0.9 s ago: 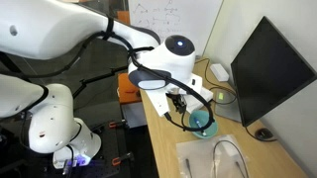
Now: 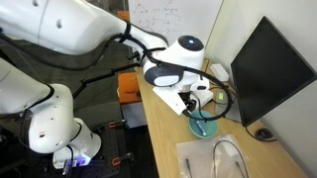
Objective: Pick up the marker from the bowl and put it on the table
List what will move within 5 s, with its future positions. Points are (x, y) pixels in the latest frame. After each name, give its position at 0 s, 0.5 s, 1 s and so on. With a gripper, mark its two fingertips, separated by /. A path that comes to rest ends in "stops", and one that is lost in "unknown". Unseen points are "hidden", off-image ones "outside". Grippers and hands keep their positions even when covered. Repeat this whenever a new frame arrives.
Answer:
blue and white marker: (200, 127) (200, 127) (200, 127) (200, 127) (200, 127) (200, 127) (200, 127) (199, 128) (205, 125) (191, 111) (174, 106)
gripper: (186, 110)/(173, 98) (202, 114)/(186, 108) (206, 121)/(190, 118) (203, 122)/(193, 120) (203, 122)/(197, 121) (202, 121)/(195, 121) (200, 124)/(195, 123) (199, 124)/(196, 124) (206, 120)/(203, 120) (194, 106)/(190, 106) (171, 102)/(168, 101)

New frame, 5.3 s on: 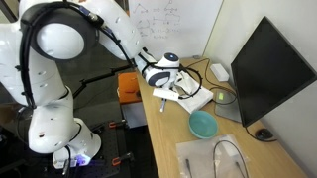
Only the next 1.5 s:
gripper: (166, 100)/(163, 99) (163, 101)/(161, 100) (166, 102)/(160, 100) (174, 99)/(162, 95)

